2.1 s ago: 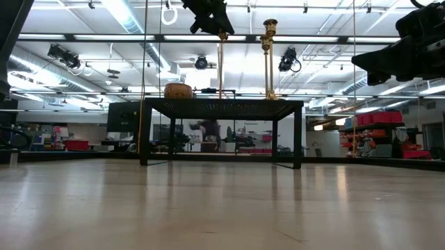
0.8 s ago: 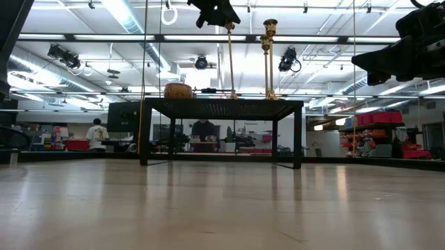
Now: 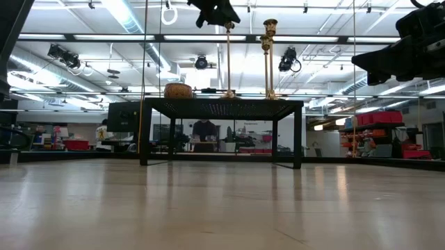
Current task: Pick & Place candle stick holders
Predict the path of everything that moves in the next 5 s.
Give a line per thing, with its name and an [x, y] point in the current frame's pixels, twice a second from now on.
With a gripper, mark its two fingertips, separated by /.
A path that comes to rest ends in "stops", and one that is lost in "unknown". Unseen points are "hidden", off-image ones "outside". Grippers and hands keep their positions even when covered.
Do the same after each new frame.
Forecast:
gold candlestick holder: [229, 60] [231, 58] [231, 56] [231, 56] [234, 56] [236, 56] [244, 60] [253, 65] [257, 67] stops
robot's left gripper: [235, 26]/[239, 22] [236, 23]/[241, 19] [238, 18]/[242, 14] [238, 18]/[242, 14] [238, 17]/[243, 13] [241, 16]/[246, 12] [254, 23]/[258, 18] [259, 31]/[263, 27] [264, 35]/[267, 30] [267, 35]/[270, 31] [268, 34]/[270, 29]

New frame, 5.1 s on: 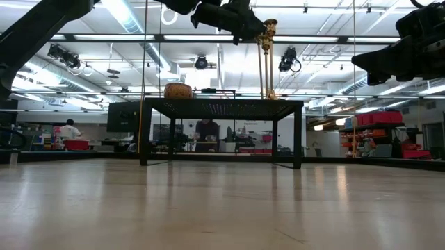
robot's left gripper: [268, 34]/[270, 29] [268, 34]/[271, 28] [268, 34]/[271, 29] [267, 36]/[272, 26] [267, 35]/[274, 24] [264, 30]/[271, 18] [243, 21]/[249, 10] [232, 40]/[234, 34] [231, 44]/[231, 44] [206, 51]/[206, 51] [186, 61]/[186, 61]

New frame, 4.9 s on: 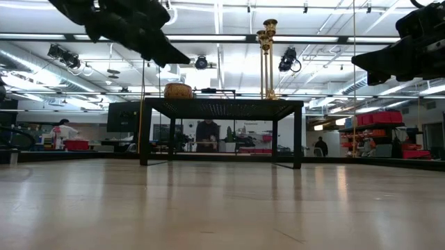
robot's left gripper: [190, 61]/[190, 61] [177, 50]/[177, 50] [132, 41]/[132, 41] [100, 43]/[100, 43] [104, 43]/[104, 43] [101, 49]/[101, 49] [102, 48]/[101, 47] stops

